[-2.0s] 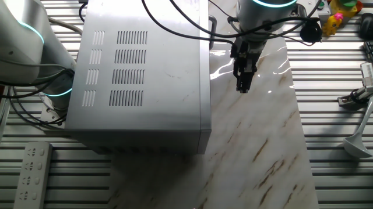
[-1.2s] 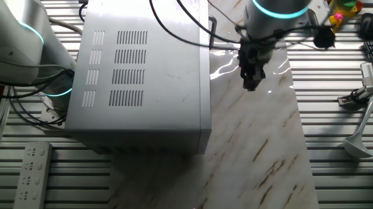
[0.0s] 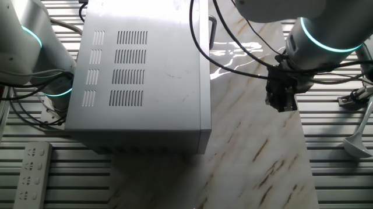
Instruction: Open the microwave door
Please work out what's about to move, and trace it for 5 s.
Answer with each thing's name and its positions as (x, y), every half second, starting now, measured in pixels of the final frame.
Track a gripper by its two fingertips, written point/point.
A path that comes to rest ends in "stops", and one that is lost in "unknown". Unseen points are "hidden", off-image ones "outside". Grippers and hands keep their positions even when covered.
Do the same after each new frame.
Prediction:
gripper: (270, 101)/(270, 101) (269, 101)/(269, 101) (264, 95)/(264, 95) (242, 73)/(242, 73) (251, 80)/(251, 80) (251, 80)/(251, 80) (250, 79)/(250, 79) (234, 62)/(234, 62) (231, 38)/(231, 38) (231, 29)/(231, 29) (231, 30)/(231, 30)

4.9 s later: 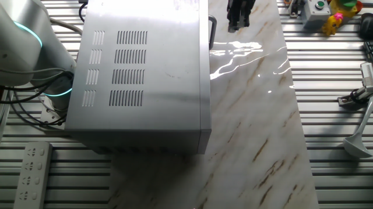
gripper: (231, 30)/(231, 30) (231, 30)/(231, 30) (228, 23)/(229, 25) (226, 14)/(227, 26) (220, 15)/(221, 26) (216, 16)/(216, 27) (212, 17)/(212, 27) (213, 20)/(213, 25) stops

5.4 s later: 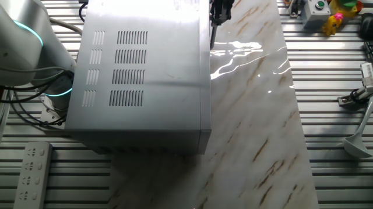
gripper: (214, 21)/(215, 24) (224, 21)/(224, 25) (225, 22)/(225, 25) (225, 20)/(226, 28) (227, 16)/(229, 27) (230, 11)/(233, 19) (230, 6)/(230, 6) (221, 1)/(221, 1) (205, 5)/(205, 5) (203, 8)/(203, 8) (206, 12)/(206, 12)

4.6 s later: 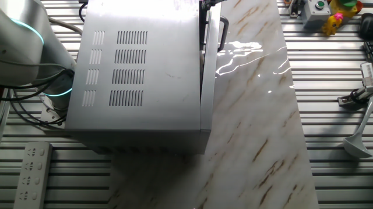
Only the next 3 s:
silver microwave door: (210, 71) (212, 71) (220, 73) (226, 74) (230, 76) stops
gripper: (204, 8)/(204, 8) (207, 13)/(207, 13) (220, 16)/(220, 16) (236, 17)/(236, 17) (245, 18)/(245, 18) (243, 11)/(243, 11) outside

